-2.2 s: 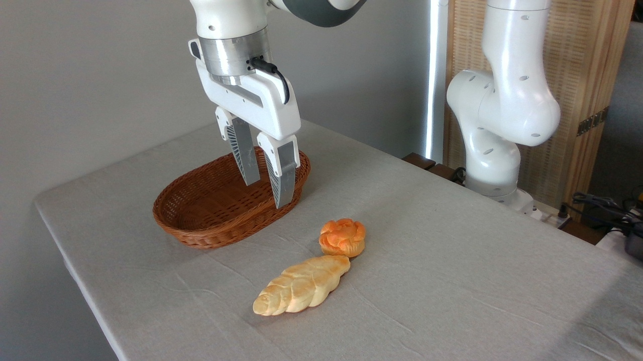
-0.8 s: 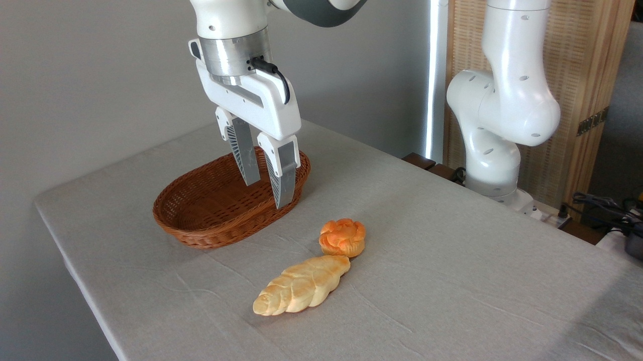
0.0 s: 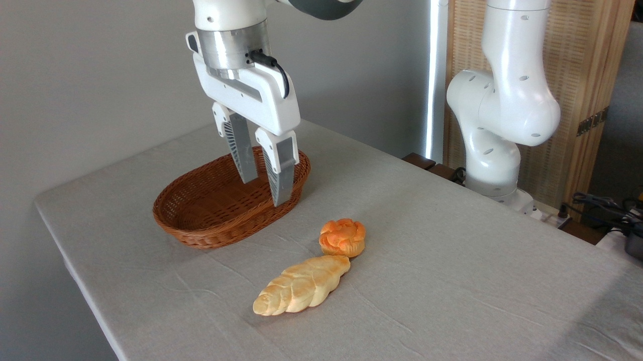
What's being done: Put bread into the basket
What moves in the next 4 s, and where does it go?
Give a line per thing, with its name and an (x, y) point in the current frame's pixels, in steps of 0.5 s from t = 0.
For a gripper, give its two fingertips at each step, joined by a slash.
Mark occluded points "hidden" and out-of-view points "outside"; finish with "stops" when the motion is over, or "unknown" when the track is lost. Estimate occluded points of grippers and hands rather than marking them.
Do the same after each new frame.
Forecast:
round orange bread roll: (343, 238) (343, 238) (343, 238) (343, 237) (341, 229) (319, 201) (276, 178) (244, 190) (241, 200)
white robot gripper with gray fingers: (250, 180)/(282, 203) (294, 207)/(323, 230) (323, 226)/(349, 248) (331, 231)/(352, 249) (334, 226)/(348, 238) (312, 197)/(324, 208) (271, 176)/(282, 186) (237, 187)/(252, 196) (231, 179)/(254, 200)

